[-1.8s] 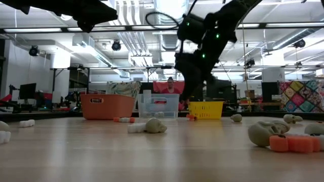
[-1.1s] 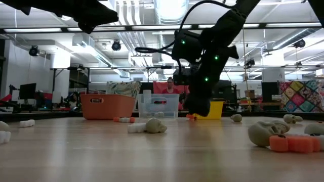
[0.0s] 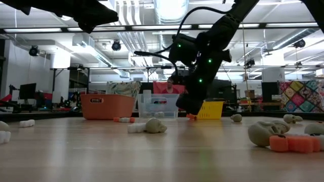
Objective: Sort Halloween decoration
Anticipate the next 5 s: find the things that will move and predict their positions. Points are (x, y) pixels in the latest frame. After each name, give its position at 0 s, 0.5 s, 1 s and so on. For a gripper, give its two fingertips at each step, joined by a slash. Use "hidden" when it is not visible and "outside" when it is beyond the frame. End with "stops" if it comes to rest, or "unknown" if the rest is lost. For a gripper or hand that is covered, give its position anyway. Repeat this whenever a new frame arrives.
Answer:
robot's right gripper: (189, 112)/(189, 112) (192, 109)/(192, 108) (185, 111)/(185, 111) (193, 119)/(193, 119) (193, 106)/(194, 106) (195, 111)/(195, 111) (194, 109)/(194, 109) (197, 111)/(197, 108) (202, 122)/(201, 118) (200, 122)/(200, 121) (197, 112)/(197, 112)

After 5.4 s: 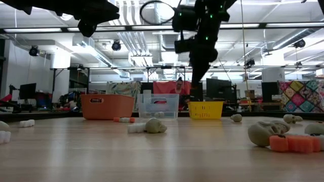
small orange figure: (194, 87) (202, 93) hidden hidden hidden hidden hidden hidden hidden hidden hidden
small white figure: (27, 123) (27, 123) (27, 123) (27, 123) (27, 123) (27, 123) (27, 123) (27, 123) (27, 123) (28, 123) (66, 98)
robot's left gripper: (118, 16)/(118, 11) (119, 14)/(118, 9) (119, 14)/(118, 10) (117, 24)/(116, 19) (101, 64)/(103, 60) (57, 86)/(60, 83) (25, 104)/(30, 104) (30, 114)/(37, 117) (29, 122)/(36, 125) (34, 123)/(36, 124) (63, 103)/(64, 103)
robot's right gripper: (194, 86)/(194, 86) (205, 88)/(205, 88) (200, 103)/(200, 103) (199, 99)/(201, 99) (196, 67)/(197, 68) (198, 54)/(199, 55) (201, 59)/(202, 60) (200, 59)/(201, 60) (199, 59)/(200, 60) stops

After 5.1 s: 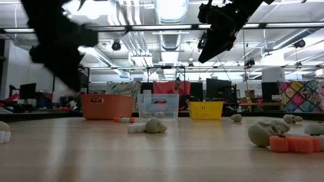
small white figure: (74, 93) (118, 55) (122, 66) (117, 84) hidden hidden hidden hidden hidden hidden hidden
robot's left gripper: (78, 90)/(79, 90) (125, 47)/(126, 47) (123, 66)/(124, 66) (116, 94)/(117, 95) (115, 105)/(115, 106) (114, 105)/(116, 106) (115, 94)/(117, 95) (128, 54)/(131, 54) (138, 31)/(138, 27) (136, 27)/(136, 22) (136, 28)/(136, 24)
robot's right gripper: (200, 61)/(201, 62) (202, 59)/(203, 60) (202, 57)/(203, 59) (201, 57)/(203, 58) (201, 57)/(203, 59) (201, 57)/(203, 58) (201, 57)/(203, 58) (201, 57)/(203, 59) (211, 67)/(214, 70) (286, 85)/(290, 84) (284, 98)/(290, 95)

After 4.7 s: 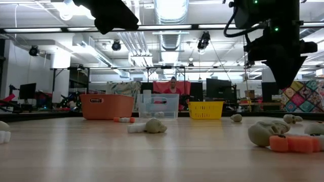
beige toy skull: (293, 119) (293, 119) (293, 119) (292, 119) (288, 115) (263, 97) (211, 82) (160, 67) (159, 78) (158, 89) (152, 110)
robot's left gripper: (136, 27)/(136, 22) (136, 29)/(136, 24) (136, 29)/(136, 25) (136, 29)/(136, 25) (138, 26)/(138, 22) (135, 26)/(135, 21) (123, 14)/(122, 8) (124, 15)/(123, 9) (124, 17)/(123, 10) (123, 21)/(123, 14) (114, 34)/(114, 26)
robot's right gripper: (283, 88)/(287, 87) (287, 104)/(293, 100) (289, 118)/(294, 113) (292, 124)/(294, 120) (291, 120)/(292, 118) (260, 92)/(262, 91) (177, 45)/(179, 47) (157, 66)/(159, 67) (161, 90)/(163, 90) (158, 91)/(162, 91) (158, 76)/(161, 76)

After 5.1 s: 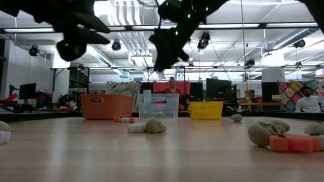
robot's left gripper: (108, 41)/(108, 33) (69, 39)/(69, 29) (75, 40)/(74, 32) (89, 42)/(89, 36) (97, 32)/(96, 27) (112, 46)/(111, 42) (133, 74)/(132, 70) (143, 105)/(144, 105) (138, 123)/(138, 126) (138, 125)/(138, 127) (139, 124)/(139, 124)
robot's right gripper: (156, 70)/(159, 71) (155, 60)/(157, 61) (160, 77)/(160, 78) (157, 86)/(158, 87) (179, 98)/(180, 99) (204, 95)/(203, 96) (208, 82)/(206, 83) (207, 86)/(206, 88) (206, 88)/(205, 90) (204, 89)/(203, 90) (203, 89)/(202, 90)

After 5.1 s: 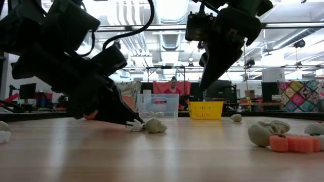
robot's left gripper: (141, 123)/(141, 123) (143, 100)/(143, 100) (118, 72)/(118, 72) (102, 94)/(102, 94) (101, 97)/(102, 98) (107, 83)/(110, 83) (121, 54)/(122, 53) (122, 51)/(123, 50) (120, 55)/(121, 54) stops
robot's right gripper: (203, 89)/(202, 90) (198, 86)/(197, 87) (193, 83)/(192, 85) (187, 79)/(186, 81) (186, 79)/(185, 80) (188, 81)/(188, 82) (244, 97)/(246, 97) (240, 99)/(244, 98) (232, 105)/(240, 104) (231, 116)/(239, 115) (234, 120)/(239, 119)

